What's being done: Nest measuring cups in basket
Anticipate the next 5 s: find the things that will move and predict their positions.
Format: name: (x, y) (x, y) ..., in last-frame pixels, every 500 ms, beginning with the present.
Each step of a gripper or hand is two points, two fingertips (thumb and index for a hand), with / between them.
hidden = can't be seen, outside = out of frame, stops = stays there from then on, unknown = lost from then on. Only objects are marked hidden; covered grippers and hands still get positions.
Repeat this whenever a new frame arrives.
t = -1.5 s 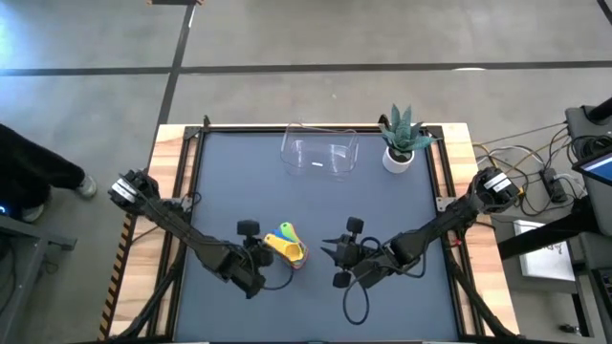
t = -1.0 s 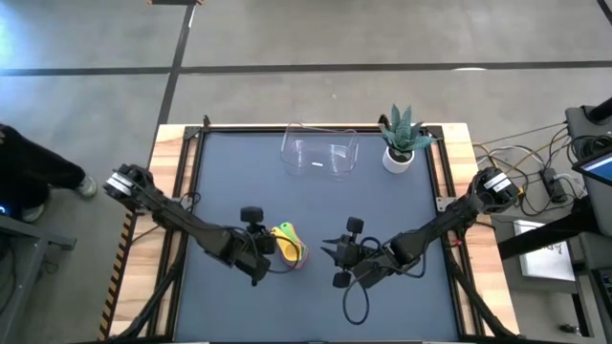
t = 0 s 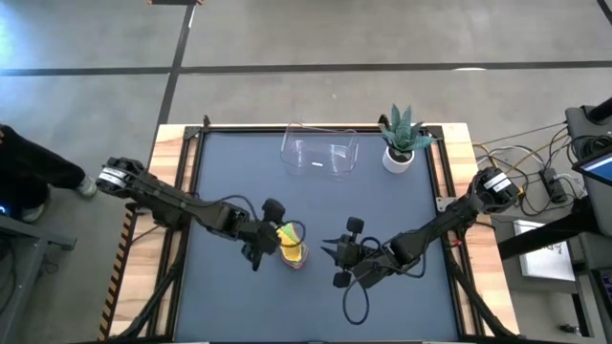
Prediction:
robot's left gripper: (284, 225)/(275, 240) (287, 224)/(276, 238) (292, 225)/(280, 238) (296, 224)/(283, 235) (300, 225)/(288, 235) (298, 227)/(286, 237) (301, 225)/(290, 234) stops
robot's right gripper: (322, 246)/(323, 242) (322, 245)/(324, 241) (322, 243)/(323, 239) (322, 241)/(323, 237) (322, 240)/(323, 236) (323, 241)/(324, 236) (320, 238)/(320, 235) (309, 230)/(309, 230) (305, 232)/(305, 232) (298, 234)/(298, 234) (312, 232)/(312, 232)

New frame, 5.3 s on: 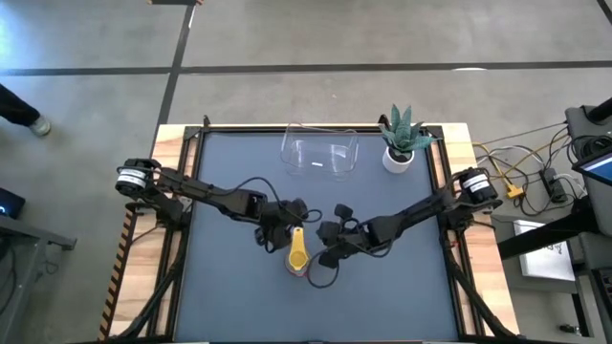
yellow measuring cup: (298, 251) (298, 252) (305, 250) (312, 249) (312, 249) (308, 251) (309, 248) (309, 246) (308, 243) (308, 242) (309, 230)
blue measuring cup: (298, 253) (298, 254) (305, 253) (311, 251) (312, 252) (308, 253) (309, 251) (308, 248) (308, 245) (308, 244) (309, 232)
green measuring cup: (298, 254) (298, 255) (305, 254) (311, 254) (312, 255) (308, 256) (309, 254) (308, 250) (308, 246) (308, 245) (309, 233)
red measuring cup: (297, 259) (298, 260) (305, 259) (311, 258) (312, 259) (309, 260) (310, 257) (309, 252) (309, 247) (309, 247) (310, 235)
purple measuring cup: (297, 260) (298, 261) (305, 262) (311, 262) (312, 264) (309, 264) (310, 260) (309, 255) (309, 249) (309, 247) (310, 236)
robot's left gripper: (302, 227)/(290, 235) (301, 233)/(288, 240) (308, 234)/(295, 241) (312, 239)/(298, 245) (311, 239)/(297, 246) (310, 236)/(297, 243) (311, 233)/(297, 241) (306, 231)/(292, 241) (306, 229)/(293, 240) (302, 230)/(289, 241) (300, 231)/(295, 237)
robot's right gripper: (316, 232)/(316, 232) (319, 227)/(319, 227) (320, 229)/(320, 229) (322, 235)/(322, 234) (325, 246)/(325, 246) (318, 284)/(318, 284) (320, 272)/(320, 272) (319, 268)/(319, 268) (318, 264)/(318, 264) stops

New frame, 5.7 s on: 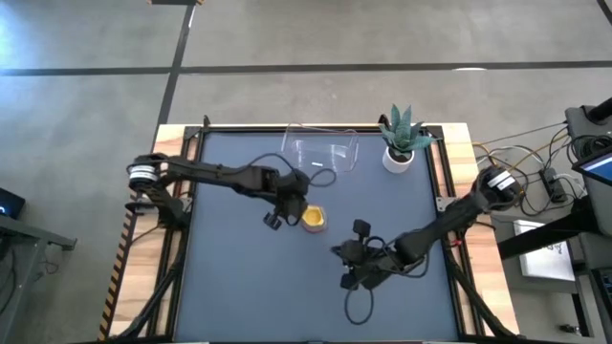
yellow measuring cup: (310, 214) (319, 189) (329, 164) (332, 155) stops
blue measuring cup: (310, 215) (315, 189) (320, 162) (318, 159) (310, 172) (306, 187) (305, 206) (304, 222) stops
green measuring cup: (310, 216) (315, 190) (319, 163) (317, 161) (310, 174) (306, 190) (305, 208) (304, 223) stops
red measuring cup: (312, 218) (315, 192) (319, 165) (317, 164) (311, 178) (307, 194) (306, 210) (306, 224) stops
purple measuring cup: (312, 219) (315, 193) (319, 168) (316, 167) (310, 183) (306, 198) (306, 213) (306, 225) stops
hand on the left: outside outside (274, 336)/(286, 325) outside outside outside outside outside outside outside (295, 338)/(314, 324)
robot's left gripper: (300, 205)/(296, 211) (302, 161)/(300, 168) (309, 139)/(308, 140) (313, 139)/(313, 140) (303, 138)/(303, 139) (286, 187)/(286, 188) (295, 203)/(295, 204) (294, 215)/(292, 223) (279, 211)/(277, 224) (303, 151)/(302, 164) (329, 147)/(326, 157)
robot's right gripper: (331, 250)/(331, 250) (337, 244)/(337, 244) (339, 244)/(339, 244) (340, 243)/(340, 243) (346, 234)/(346, 234) stops

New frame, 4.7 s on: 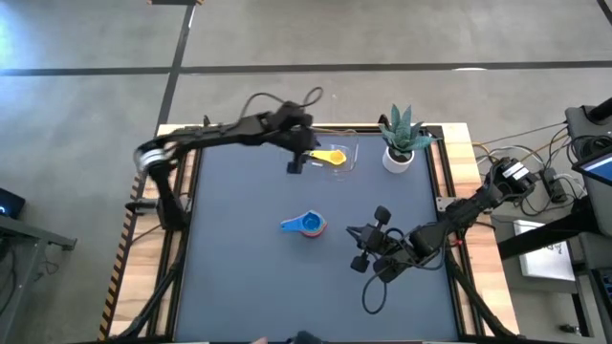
hand on the left: outside (295, 338)/(314, 324) (290, 334)/(309, 313) (288, 336)/(304, 318) (286, 337)/(300, 322) (285, 338)/(296, 325) (283, 339)/(293, 328) outside outside outside outside
robot's left gripper: (318, 147)/(316, 158) (330, 148)/(328, 158) (324, 148)/(322, 157) (321, 145)/(317, 159) (311, 153)/(307, 162) (313, 158)/(311, 164) (311, 159)/(310, 163) (310, 144)/(310, 144) (291, 162)/(291, 162) (274, 177)/(274, 177) (273, 181)/(273, 181)
robot's right gripper: (346, 230)/(346, 230) (346, 230)/(346, 230) (349, 227)/(349, 227) (350, 227)/(350, 227) (349, 227)/(349, 227) (349, 227)/(349, 227) (349, 227)/(349, 227) (344, 209)/(344, 209) (333, 144)/(334, 142) (322, 149)/(322, 142) (325, 157)/(325, 149)

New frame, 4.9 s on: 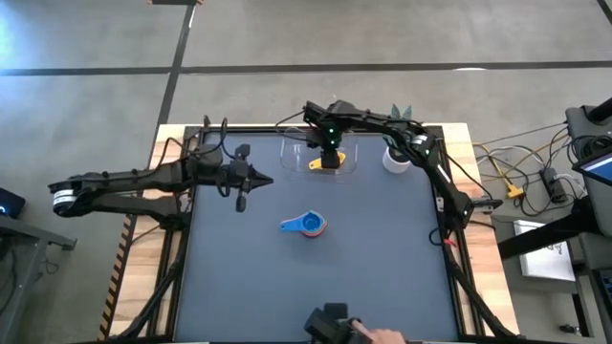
yellow measuring cup: (329, 161) (330, 161) (330, 162) (333, 159) (328, 143) (308, 168) (305, 198) (306, 221) stops
robot's left gripper: (273, 181)/(273, 181) (272, 183)/(272, 183) (273, 184)/(273, 184) (274, 184)/(274, 184) (274, 184)/(274, 184) (267, 178)/(267, 178) (255, 176)/(255, 176) stops
robot's right gripper: (325, 156)/(325, 149) (326, 158)/(326, 150) (326, 163)/(325, 155) (329, 163)/(329, 155) (324, 146)/(324, 146) (306, 157)/(306, 157) (301, 213)/(301, 213) stops

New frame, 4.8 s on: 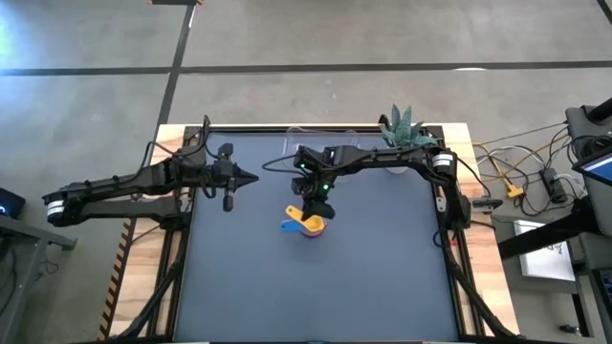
robot's left gripper: (258, 178)/(258, 178) (258, 178)/(258, 178) (259, 180)/(259, 180) (259, 180)/(259, 182) (269, 193)/(268, 199) (285, 208)/(281, 222) (291, 197)/(289, 216) (288, 199)/(287, 218) (291, 199)/(291, 218) (297, 208)/(296, 229) (300, 209)/(301, 230)
robot's right gripper: (302, 218)/(302, 218) (301, 216)/(301, 214) (301, 215)/(299, 209) (304, 211)/(302, 204) (312, 212)/(310, 204) (322, 212)/(321, 204) (326, 212)/(325, 204) (328, 219)/(326, 210) stops

